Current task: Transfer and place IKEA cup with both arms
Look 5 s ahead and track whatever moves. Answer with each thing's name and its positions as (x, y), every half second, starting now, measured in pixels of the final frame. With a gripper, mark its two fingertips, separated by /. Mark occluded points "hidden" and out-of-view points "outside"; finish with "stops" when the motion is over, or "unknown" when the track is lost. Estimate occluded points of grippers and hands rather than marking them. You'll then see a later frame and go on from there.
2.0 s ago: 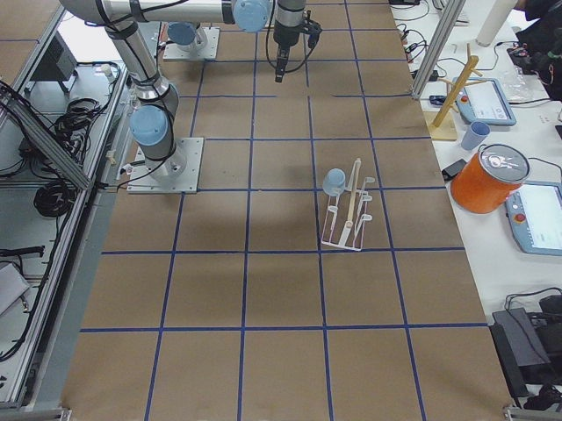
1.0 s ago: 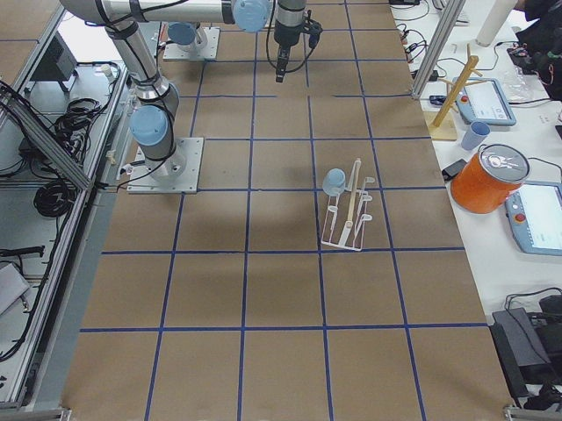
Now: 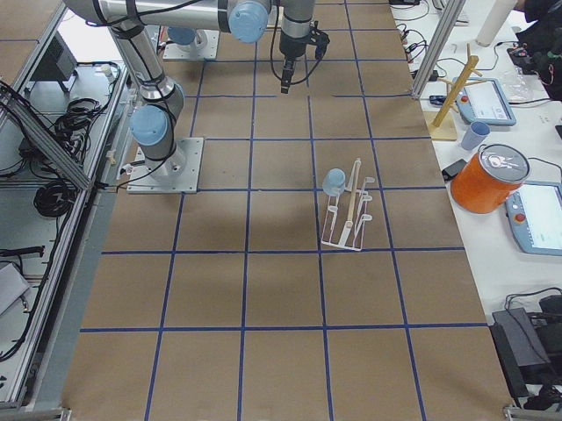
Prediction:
robot's right gripper: (288, 73)/(284, 91) (295, 98)/(293, 120) (313, 129)/(314, 152) (328, 153)/(330, 177) (331, 164)/(333, 188) (330, 162)/(332, 186) (328, 160)/(330, 184) (328, 162)/(329, 186) (328, 165)/(330, 188) (329, 171)/(330, 183) (327, 169)/(327, 169)

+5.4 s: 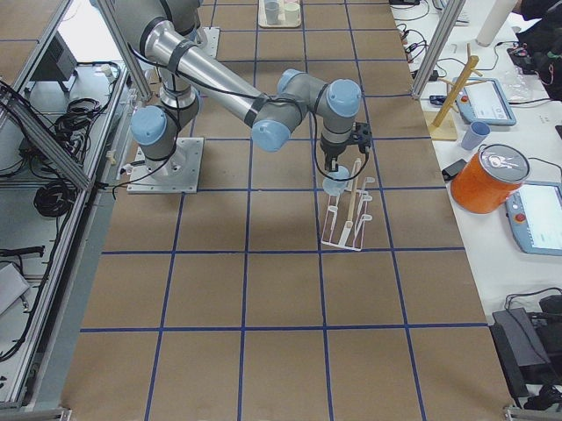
light blue cup: (335, 181) (335, 182) (335, 181) (334, 179) (334, 178) (334, 177) (333, 176) (332, 174) (324, 156) (318, 124) (313, 89)
robot's right gripper: (329, 168)/(329, 169) (333, 163)/(335, 182) (335, 162)/(338, 186) (339, 157)/(342, 180) (342, 159)/(345, 181) (340, 160)/(343, 182) (337, 166)/(339, 182) (335, 162)/(338, 178) (329, 145)/(331, 162) (312, 116)/(314, 134) (312, 77)/(314, 96)

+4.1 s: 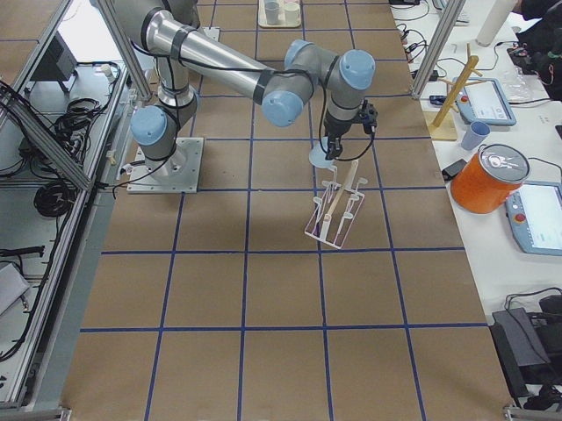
light blue cup: (322, 153) (317, 119) (312, 84) (309, 62) hidden hidden hidden hidden hidden hidden (302, 8)
robot's right gripper: (327, 141)/(329, 159) (311, 111)/(312, 128) (313, 71)/(315, 90) (314, 37)/(315, 57) (315, 11)/(313, 31) outside/(307, 12) outside/(306, 12) outside/(306, 12) outside/(306, 12) outside/(304, 17) (311, 3)/(303, 29)

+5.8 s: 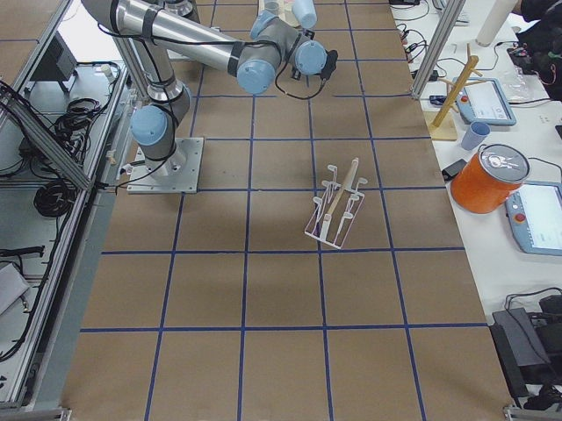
robot's right gripper: (305, 40)/(296, 66) (299, 61)/(288, 85) (296, 64)/(287, 83) stops

